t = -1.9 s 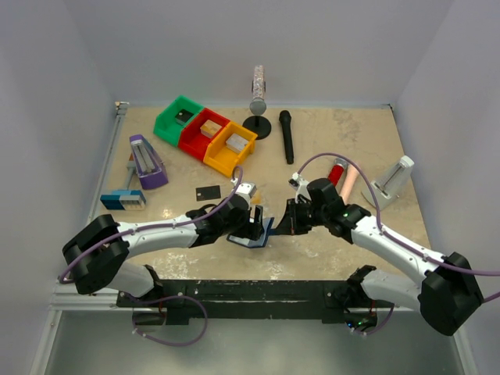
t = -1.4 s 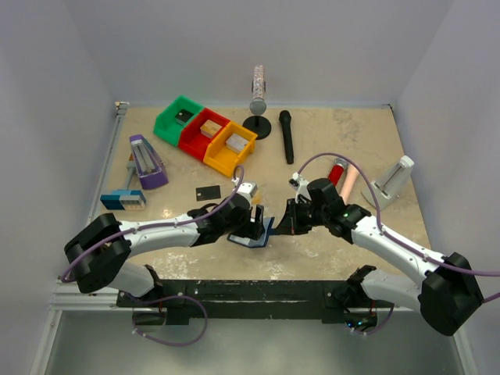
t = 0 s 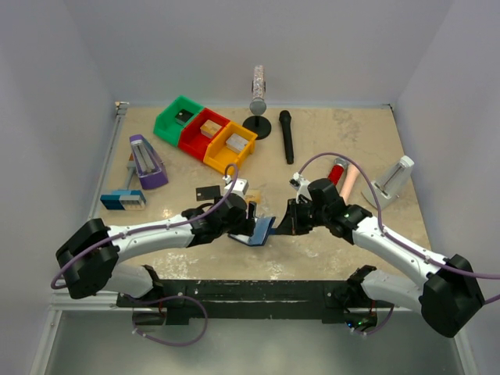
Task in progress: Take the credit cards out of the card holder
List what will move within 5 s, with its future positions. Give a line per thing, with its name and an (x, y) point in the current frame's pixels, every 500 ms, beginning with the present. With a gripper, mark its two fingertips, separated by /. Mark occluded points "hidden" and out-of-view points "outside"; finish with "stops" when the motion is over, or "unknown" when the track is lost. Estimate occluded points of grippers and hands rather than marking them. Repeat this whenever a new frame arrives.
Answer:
blue card holder: (253, 231) (254, 231) (254, 231) (258, 233) (260, 234) (260, 234) (260, 233) (262, 231) (264, 230) (263, 231) (259, 232)
robot's left gripper: (233, 220)/(254, 224) (234, 220)/(255, 225) (240, 221)/(260, 227) (255, 228)/(272, 234) (251, 218)/(269, 223) (245, 224)/(261, 228) (237, 229)/(252, 232) (240, 229)/(249, 230) (243, 231)/(249, 232) (237, 235)/(246, 236) (232, 232)/(246, 234)
robot's right gripper: (277, 231)/(277, 231) (278, 232)/(278, 232) (278, 232)/(278, 232) (284, 232)/(289, 231) (283, 227)/(286, 227) (268, 230)/(268, 230) (271, 237)/(271, 237) (274, 234)/(274, 234) (279, 228)/(279, 228) (284, 223)/(288, 224) (263, 222)/(270, 222)

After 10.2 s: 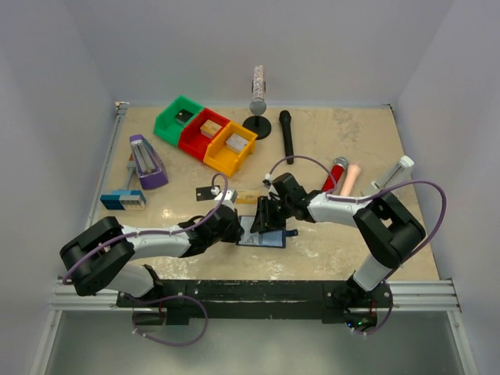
robot's right gripper: (251, 231)/(258, 232) (249, 230)/(256, 231) (248, 229)/(255, 230) (248, 229)/(254, 230) (247, 229)/(253, 230) stops

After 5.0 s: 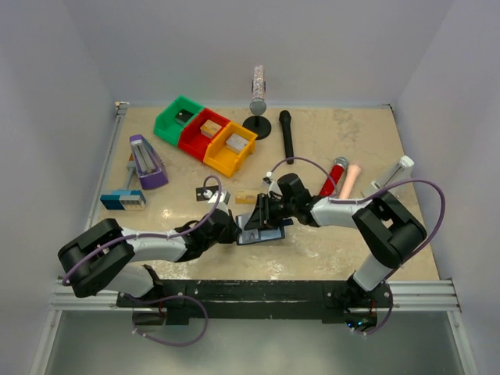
silver credit card: (252, 227) (254, 227) (256, 226) (259, 225) (263, 224) (270, 224) (276, 223) (267, 247) (269, 255) (268, 251) (264, 237)
robot's left gripper: (240, 230)/(240, 230) (240, 229)/(240, 229) (240, 229)/(240, 229) (240, 229)/(240, 229) (238, 231)/(238, 231) (231, 235)/(233, 235) (220, 228)/(237, 230) (244, 226)/(252, 239) (256, 240)/(257, 251) (258, 251)/(258, 251) (254, 234)/(254, 234)
robot's right gripper: (245, 228)/(250, 230) (248, 228)/(253, 229) (252, 228)/(255, 228) (255, 226)/(258, 226) (260, 227)/(260, 227) (269, 228)/(269, 228) (278, 224)/(278, 224) (270, 249)/(270, 249) (271, 257)/(271, 257) (270, 258)/(270, 258) (271, 246)/(275, 233)

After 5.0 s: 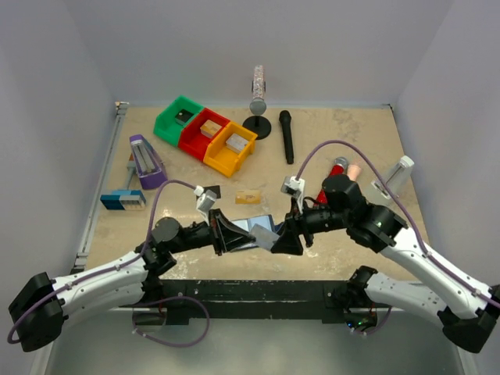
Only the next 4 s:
silver credit card: (265, 237) (257, 223) (252, 213) (260, 208) (279, 196) (287, 196) (284, 192) (278, 194) (274, 197)
robot's left gripper: (255, 236)/(255, 236) (243, 216)/(243, 216) (242, 216)/(242, 216) (242, 215)/(242, 215) (221, 204)/(231, 208) (209, 221)/(227, 220) (206, 224)/(226, 224) stops
robot's right gripper: (271, 249)/(275, 236) (263, 228)/(272, 222) (261, 216)/(265, 213) (260, 215)/(260, 215) (282, 199)/(282, 199) (288, 192)/(288, 192) (287, 191)/(287, 191) (285, 194)/(289, 195) (286, 193)/(294, 196)

